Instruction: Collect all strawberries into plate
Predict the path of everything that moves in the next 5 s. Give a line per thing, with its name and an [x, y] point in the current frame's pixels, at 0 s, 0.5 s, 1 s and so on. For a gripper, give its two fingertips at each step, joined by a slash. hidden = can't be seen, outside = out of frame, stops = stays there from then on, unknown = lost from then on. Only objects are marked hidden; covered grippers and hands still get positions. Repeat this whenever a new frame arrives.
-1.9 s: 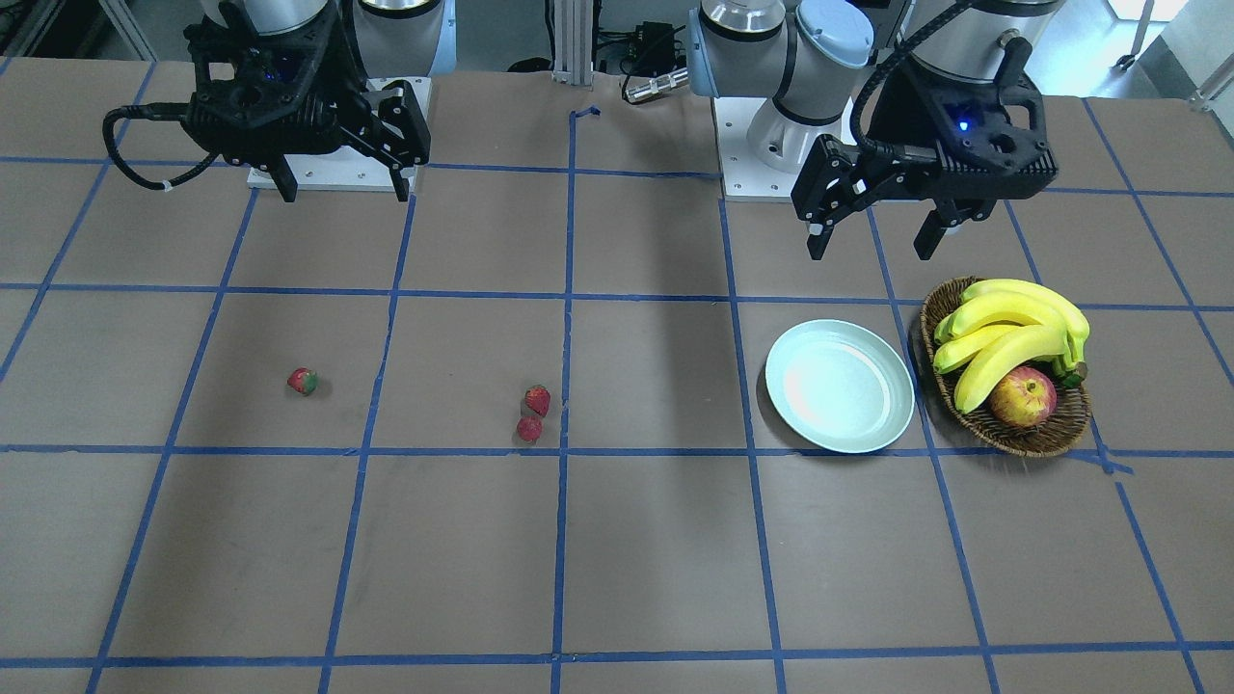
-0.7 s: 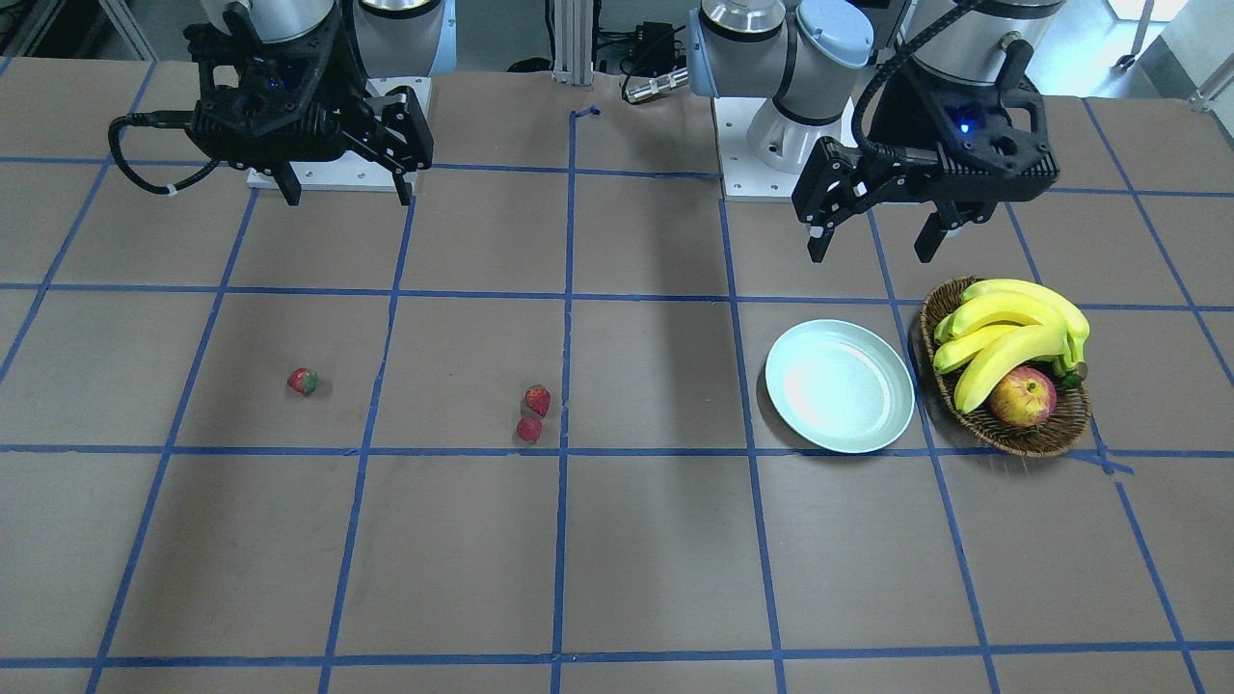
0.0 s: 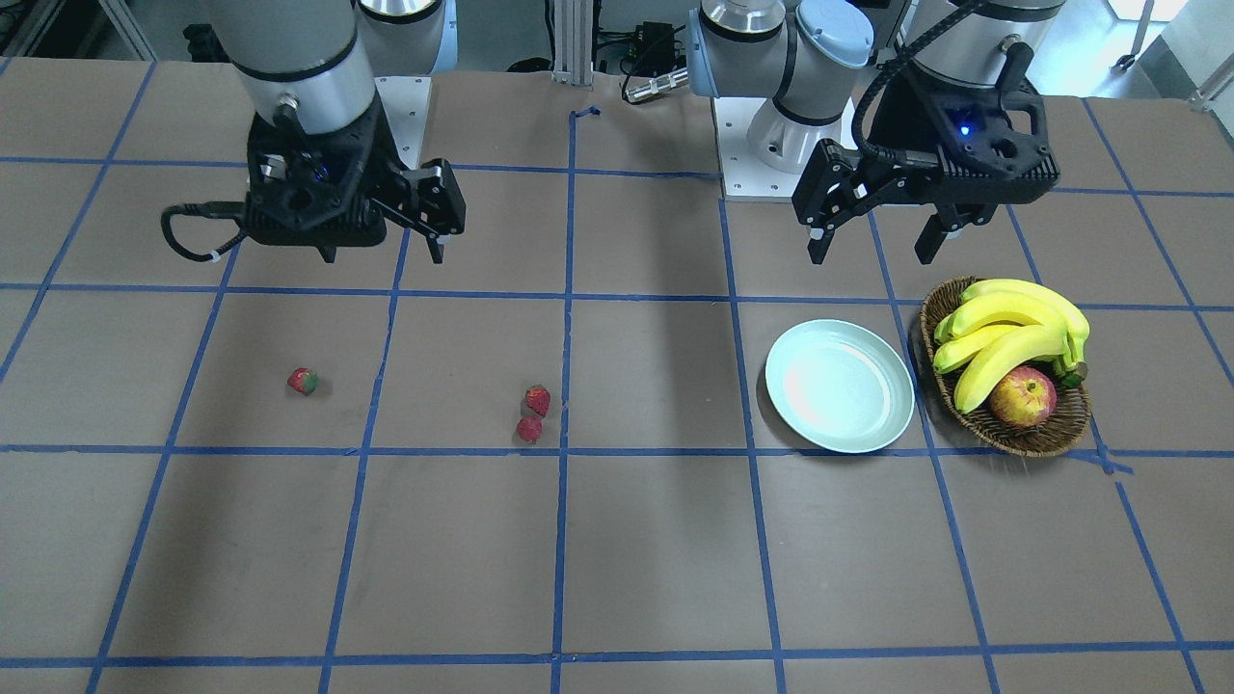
small red strawberry: [528, 428] [528, 428] [528, 428] [533, 426] [573, 412] [613, 398] [632, 393] stops
robot's left gripper: [915, 259]/[817, 260] [914, 257]/[818, 258] [914, 259]/[817, 260] [916, 257]/[819, 258] [916, 256]/[819, 257] [918, 255]/[821, 256] [922, 256]/[824, 257] [922, 254]/[825, 255] [913, 281]/[817, 281] [815, 358]/[733, 356] [731, 389]/[661, 393]
robot's right gripper: [442, 259]/[344, 257] [548, 353]/[464, 347] [569, 431]/[498, 425] [560, 429]/[500, 424] [546, 430]/[523, 428] [620, 408]/[597, 407] [657, 385]/[632, 385] [653, 376]/[587, 376] [558, 388]/[483, 387] [543, 397]/[473, 394] [554, 400]/[491, 398]

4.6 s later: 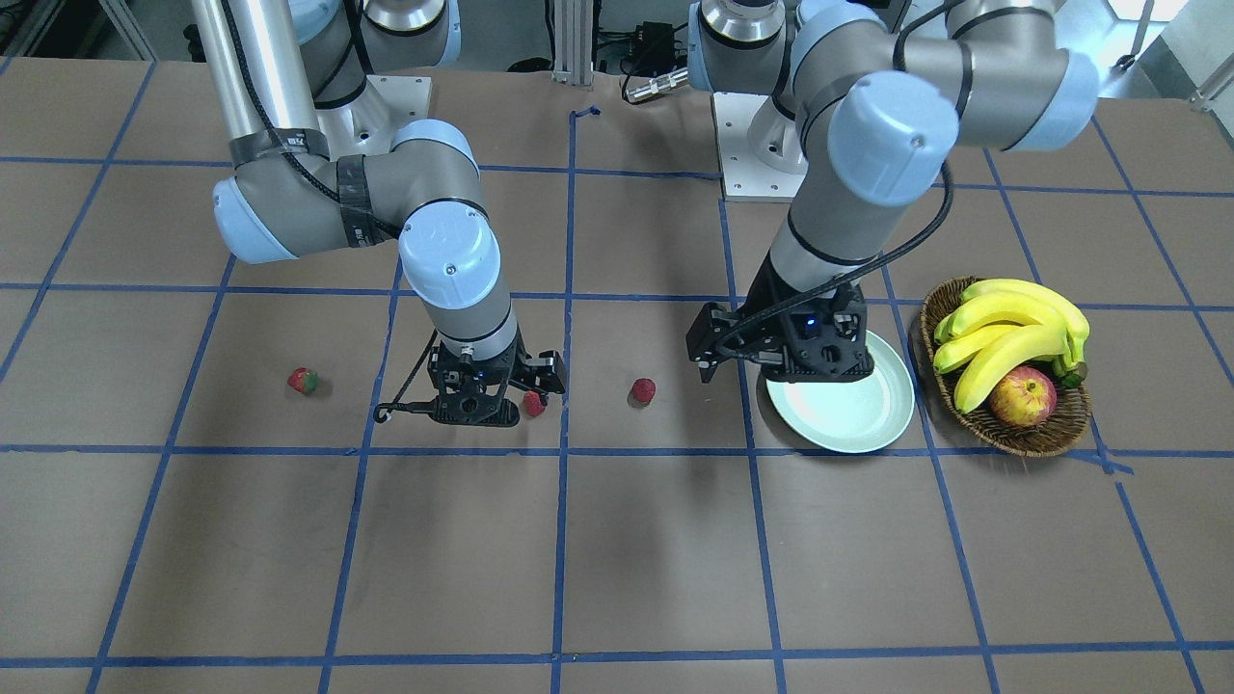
small red strawberry: [642, 391] [642, 391] [642, 391] [642, 391] [643, 392] [647, 394] [656, 396] [687, 402] [766, 402] [858, 401] [859, 386]
small red strawberry: [536, 401] [536, 401] [536, 401] [536, 401] [536, 401] hidden hidden hidden hidden hidden [652, 393]
robot's left gripper: [789, 372]/[710, 372] [720, 393]/[653, 397] [697, 387]/[633, 391] [690, 379]/[628, 381] [678, 383]/[624, 385] [672, 395]/[624, 396] [657, 397]/[636, 398] [680, 402]/[658, 402] [787, 408]/[764, 407] [861, 408]/[839, 406] [880, 402]/[843, 399]
robot's right gripper: [544, 399]/[475, 396] [560, 400]/[498, 398] [552, 395]/[514, 395] [543, 400]/[520, 401] [541, 400]/[517, 400] [543, 399]/[519, 399] [545, 396]/[521, 396] [555, 391]/[531, 391] [619, 380]/[596, 381] [659, 380]/[628, 382] [647, 379]/[579, 382]

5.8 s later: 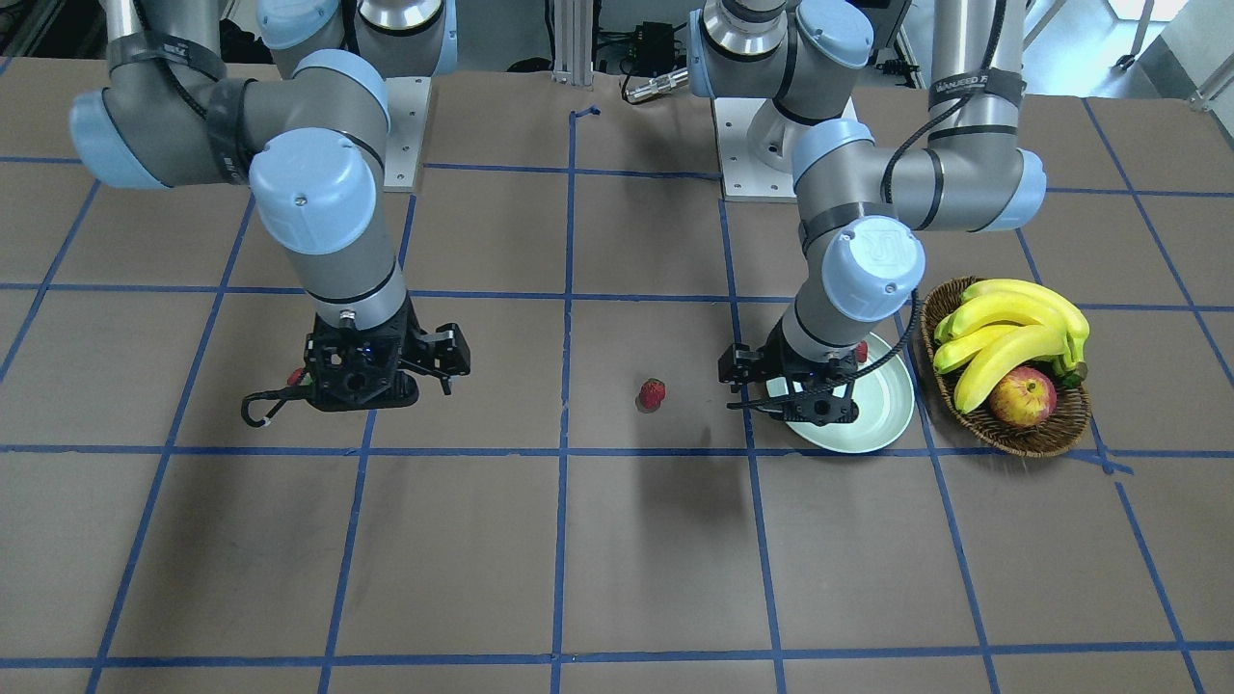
small red strawberry: [652, 393] hidden hidden hidden hidden hidden [825, 398] [831, 403] [838, 407] stops
strawberry with green top: [303, 382] [303, 382] [303, 382] [305, 383] [310, 385] [325, 387] [428, 386] hidden hidden hidden hidden
robot's left gripper: [805, 390]/[739, 388] [727, 397]/[664, 397] [688, 407]/[635, 404] [670, 396]/[636, 394] [665, 394]/[642, 392] [741, 412]/[717, 411] [841, 399]/[817, 399] [873, 395]/[849, 394] [899, 395]/[845, 394] [910, 398]/[846, 397] [815, 401]/[754, 395]
robot's right gripper: [451, 389]/[372, 395] [370, 373]/[298, 382] [337, 374]/[269, 384] [335, 381]/[284, 389] [316, 386]/[288, 390] [347, 390]/[318, 392] [478, 388]/[450, 386] [621, 380]/[594, 379] [659, 380]/[630, 380] [644, 363]/[572, 365] [508, 329]/[423, 323]

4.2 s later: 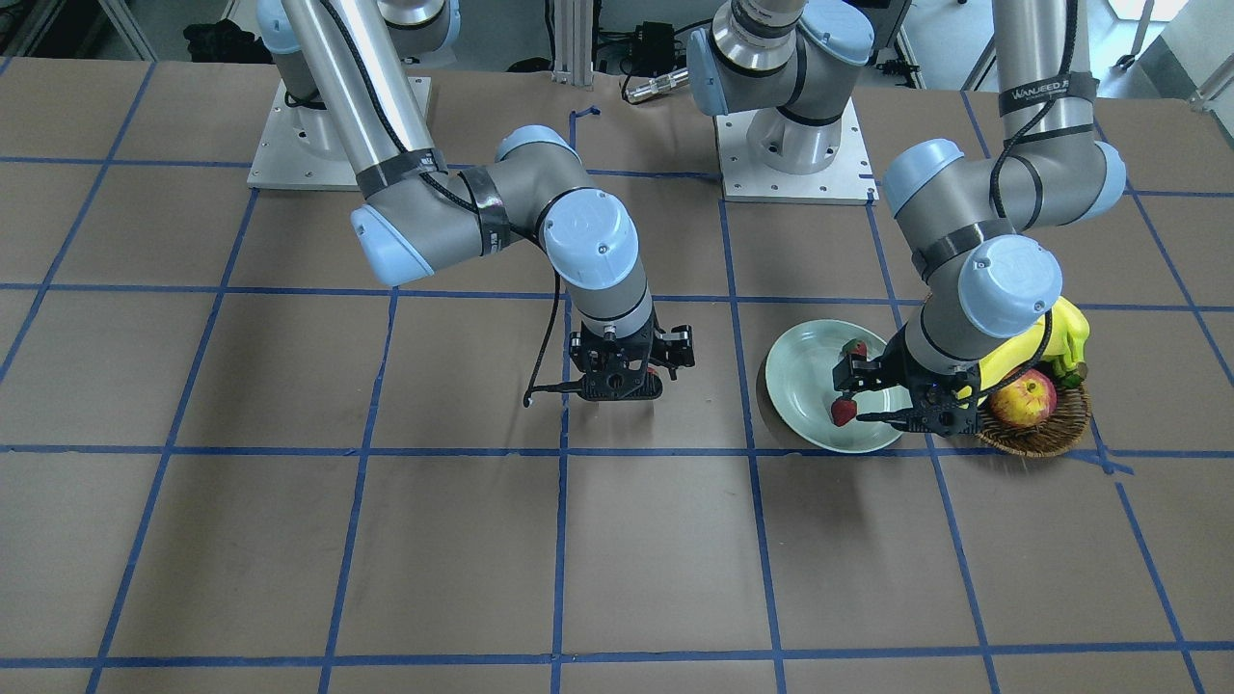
strawberry with green top: hidden hidden [638, 384] hidden hidden hidden hidden hidden hidden hidden [801, 394]
robot's left gripper: [909, 395]/[847, 394] [887, 400]/[825, 397] [763, 398]/[701, 394] [678, 387]/[618, 386] [661, 384]/[607, 384] [650, 387]/[617, 386] [663, 395]/[637, 394] [781, 414]/[752, 413] [843, 399]/[816, 396] [846, 391]/[811, 388] [898, 359]/[831, 353]
robot's right gripper: [670, 374]/[616, 376] [595, 356]/[518, 353] [452, 305]/[361, 298] [386, 266]/[282, 258] [383, 256]/[275, 253] stops

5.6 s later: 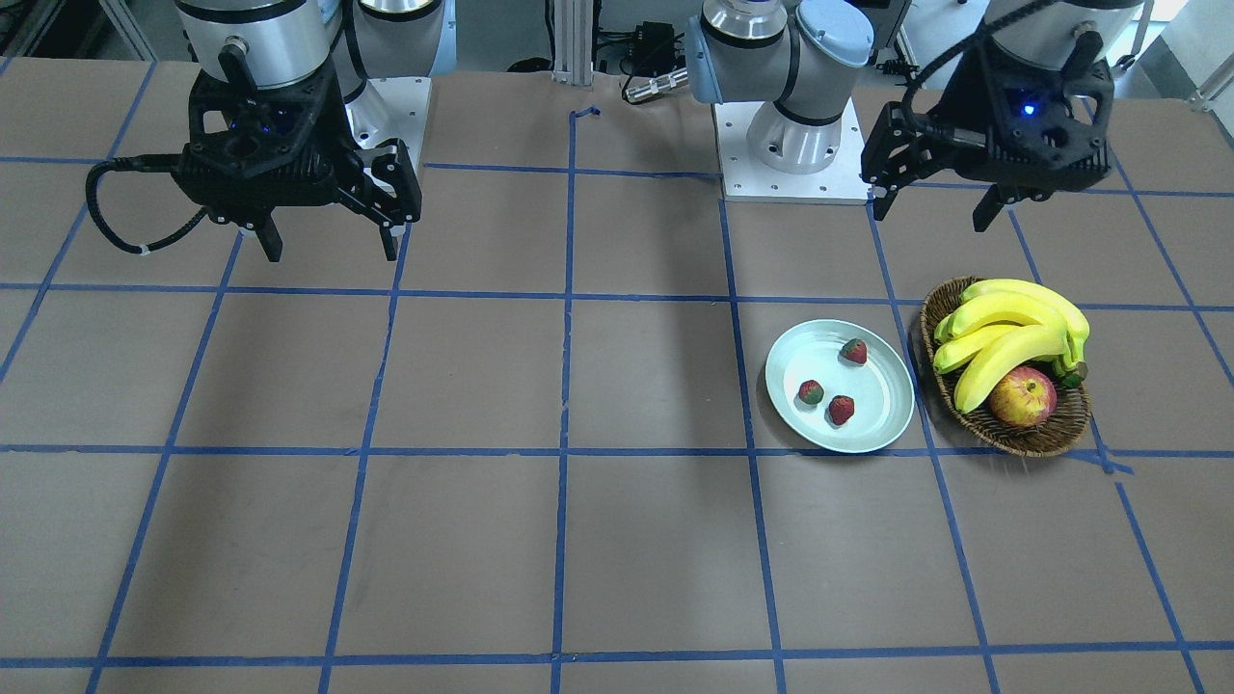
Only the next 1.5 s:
robot's left gripper: [970, 226]/[879, 217] [921, 210]/[830, 200] [915, 214]/[823, 206] [918, 224]/[824, 218]

